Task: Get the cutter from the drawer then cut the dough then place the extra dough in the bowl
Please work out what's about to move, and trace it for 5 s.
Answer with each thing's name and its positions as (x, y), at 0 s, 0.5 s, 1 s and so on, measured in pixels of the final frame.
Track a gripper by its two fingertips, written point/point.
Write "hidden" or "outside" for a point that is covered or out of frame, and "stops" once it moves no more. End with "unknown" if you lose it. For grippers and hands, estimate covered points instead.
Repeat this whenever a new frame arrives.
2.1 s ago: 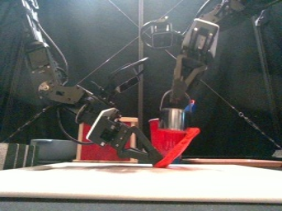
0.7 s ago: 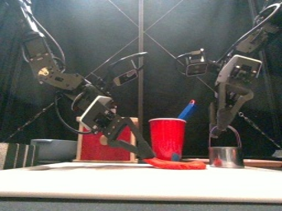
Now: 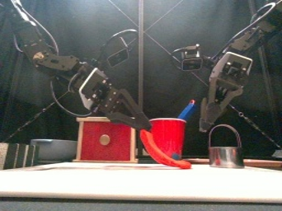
red dough ring: (162, 152) (158, 146) (151, 138) (141, 127) (146, 118) (130, 133) (129, 142) (134, 148) (139, 153) (145, 158) (150, 164)
robot's left gripper: (148, 130)/(150, 129) (149, 119)/(151, 117) (149, 108)/(150, 103) (147, 99)/(147, 93) (153, 80)/(153, 73) (135, 110)/(135, 105) (161, 81)/(162, 74) (140, 114)/(141, 110) (145, 147)/(141, 148) (146, 154)/(143, 155) (149, 162)/(147, 164)
robot's right gripper: (201, 116)/(197, 126) (199, 116)/(195, 126) (198, 118)/(194, 127) (195, 119)/(191, 128) (195, 119)/(191, 129) (191, 122)/(189, 131) (191, 124)/(188, 133) (190, 125)/(188, 133) (190, 125)/(188, 133) (191, 128)/(188, 135) (191, 131)/(189, 138)

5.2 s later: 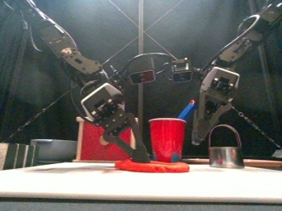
red dough ring: (152, 166) (153, 166) (150, 163) (138, 117) (112, 87) (76, 109) (59, 135) (63, 131) (66, 127) (67, 126) (67, 124)
robot's left gripper: (147, 164)/(144, 167) (146, 167)/(144, 169) (145, 156)/(142, 157) (148, 92)/(147, 89) (115, 78)/(114, 76) (75, 98)/(75, 95) (66, 125)/(66, 124) (67, 121)/(72, 116) (62, 123)/(73, 112) (63, 121)/(75, 109) (61, 123)/(73, 112)
robot's right gripper: (191, 131)/(189, 138) (191, 131)/(189, 138) (191, 131)/(189, 138) (192, 133)/(190, 140) (194, 136)/(193, 142) (171, 117)/(170, 124) (152, 68)/(152, 79) (152, 69)/(153, 81) (152, 71)/(153, 83) (152, 73)/(153, 84) (151, 74)/(153, 86)

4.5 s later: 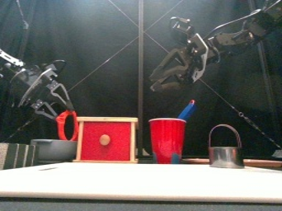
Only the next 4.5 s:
red dough ring: (67, 126) (67, 123) (67, 120) (63, 124) (62, 126) (60, 125) (60, 124) (63, 123) (59, 128) (57, 130)
robot's left gripper: (63, 121)/(74, 110) (61, 124)/(72, 112) (63, 115)/(73, 102) (59, 118)/(70, 106) (58, 120)/(69, 107) (60, 117)/(71, 104) (56, 121)/(69, 106) (57, 119)/(70, 103) (54, 123)/(67, 107) (54, 124)/(67, 108)
robot's right gripper: (152, 73)/(153, 85) (151, 74)/(153, 86) (151, 76)/(153, 87) (151, 75)/(153, 87) (151, 78)/(153, 89) stops

